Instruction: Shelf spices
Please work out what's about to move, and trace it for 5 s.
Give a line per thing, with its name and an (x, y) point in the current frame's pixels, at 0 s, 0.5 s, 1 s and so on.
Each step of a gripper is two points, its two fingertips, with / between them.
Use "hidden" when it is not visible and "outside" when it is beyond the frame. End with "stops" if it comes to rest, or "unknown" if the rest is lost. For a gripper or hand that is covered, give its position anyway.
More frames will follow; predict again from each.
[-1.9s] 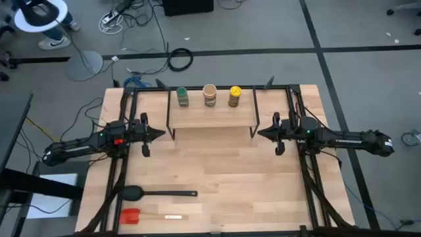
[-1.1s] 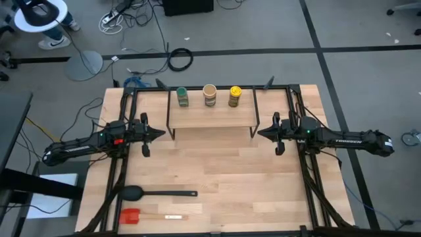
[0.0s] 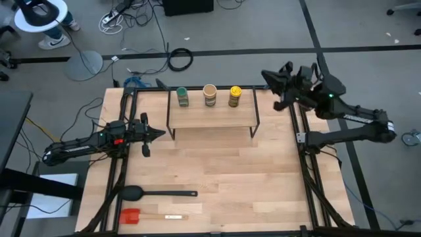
yellow-lidded spice jar: (235, 96) (235, 96) (235, 96) (235, 96) (235, 96) (235, 96) (235, 96) (235, 96) (235, 96) (234, 98) (231, 109)
robot's left gripper: (166, 133)/(166, 133) (166, 133)/(166, 133) (166, 133)/(166, 133) (165, 130)/(165, 130) (156, 121)/(156, 121) (151, 124)/(151, 124) (147, 126)/(147, 126) stops
robot's right gripper: (261, 70)/(261, 70) (235, 64)/(235, 64) (228, 70)/(228, 69) (235, 74)/(235, 73) (234, 90)/(236, 79) (236, 96)/(239, 79) (236, 98)/(240, 82) (231, 99)/(235, 83) (229, 99)/(233, 88) (229, 100)/(231, 92) (227, 111)/(228, 102)

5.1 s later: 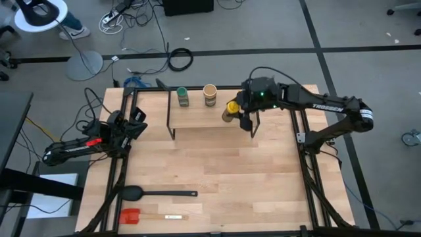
yellow-lidded spice jar: (230, 111) (223, 126) (215, 139) (208, 149) (206, 157) (205, 161) stops
robot's left gripper: (147, 126)/(147, 126) (148, 124)/(148, 124) (153, 124)/(153, 124) (159, 125)/(159, 125) (157, 123)/(157, 124) (157, 121)/(157, 123) (160, 104)/(162, 110) (171, 92)/(181, 107) (175, 88)/(185, 100) (179, 88)/(189, 99) (185, 91)/(191, 97)
robot's right gripper: (226, 116)/(226, 106) (218, 126)/(218, 115) (210, 144)/(209, 135) (204, 155)/(202, 146) (202, 160)/(200, 150) (200, 164)/(197, 150) (199, 147)/(196, 130) (228, 125)/(228, 103) (231, 129)/(231, 108) (230, 129)/(230, 108) (230, 126)/(231, 105)

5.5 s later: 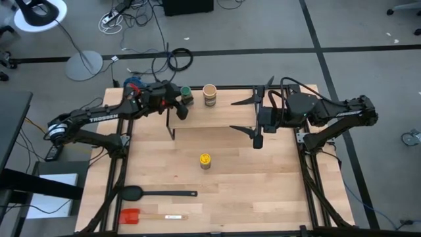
green-lidded spice jar: (187, 96) (199, 118) (210, 140) (224, 153) (226, 159) stops
robot's left gripper: (189, 91)/(193, 97) (195, 110)/(197, 117) (215, 135)/(216, 144) (230, 150)/(230, 159) (231, 154)/(231, 163) (230, 155)/(231, 164) (230, 154)/(231, 164) (230, 153)/(232, 164) (226, 139)/(228, 151) (204, 106)/(210, 117) (199, 95)/(209, 108)
robot's right gripper: (230, 126)/(231, 105) (230, 119)/(233, 98) (229, 116)/(233, 95) (230, 116)/(233, 96) (230, 117)/(233, 97) stops

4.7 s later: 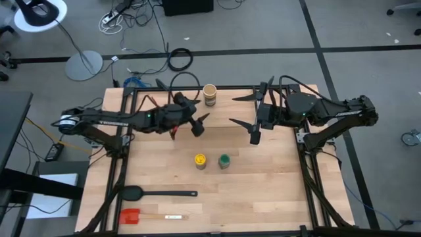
tan-lidded spice jar: (210, 95) (210, 95) (210, 95) (210, 95) (214, 100) (220, 125) (233, 150) (243, 160) (246, 163) (243, 164) (240, 165)
robot's left gripper: (201, 101)/(209, 113) (199, 92)/(210, 104) (205, 91)/(214, 102) (212, 86)/(221, 95) (219, 91)/(224, 100) (229, 116)/(230, 129) (242, 144)/(242, 157) (255, 156)/(254, 169) (254, 156)/(255, 168) (254, 154)/(255, 168) (254, 142)/(256, 156)
robot's right gripper: (230, 119)/(232, 100) (230, 119)/(232, 101) (229, 117)/(233, 99) (229, 116)/(233, 97) (229, 115)/(233, 97) (229, 111)/(233, 92) (229, 109)/(234, 90) (229, 110)/(233, 90) (229, 110)/(233, 91) (229, 110)/(233, 91) (230, 118)/(234, 98)

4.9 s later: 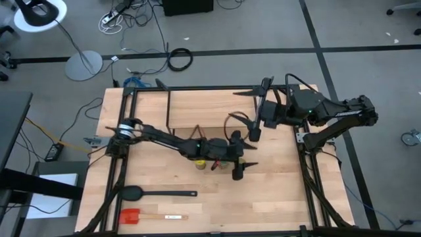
green-lidded spice jar: (224, 161) (224, 161) (224, 161) (224, 161) (224, 161) (224, 161) (224, 161) (210, 148) (199, 124) (203, 108) (200, 110)
robot's left gripper: (257, 148)/(258, 162) (223, 116)/(227, 132) (183, 113)/(188, 127) (183, 127)/(186, 141) (181, 130)/(185, 143) (181, 130)/(185, 143) (181, 130)/(185, 143) (181, 128)/(184, 142) (179, 126)/(184, 139) (179, 125)/(184, 138) (169, 109)/(178, 120)
robot's right gripper: (229, 114)/(233, 95) (233, 131)/(236, 110) (220, 140)/(220, 122) (217, 163)/(212, 149) (225, 165)/(220, 152) (226, 165)/(222, 152) (225, 164)/(222, 155) (214, 159)/(210, 150) (201, 121)/(198, 111) (207, 112)/(205, 103) (202, 111)/(199, 101)

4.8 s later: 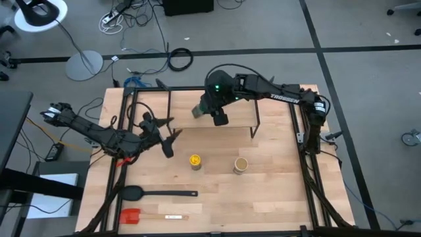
green-lidded spice jar: (201, 109) (199, 110) (201, 109) (201, 111) (202, 112) (200, 111) (192, 104) (186, 95) (186, 91) (182, 90) (177, 92)
robot's left gripper: (175, 118)/(182, 130) (165, 102)/(174, 113) (187, 100)/(196, 113) (198, 105)/(205, 118) (202, 107)/(207, 116) (200, 105)/(205, 113) (193, 98)/(197, 107) (187, 93)/(189, 101) (189, 87)/(191, 93) (186, 91)/(187, 97) (181, 91)/(182, 97)
robot's right gripper: (203, 113)/(201, 103) (206, 113)/(203, 101) (206, 112)/(204, 102) (207, 114)/(205, 104) (207, 117)/(205, 106) (205, 117)/(203, 103) (211, 114)/(210, 94) (224, 125)/(222, 104) (225, 130)/(223, 110) stops

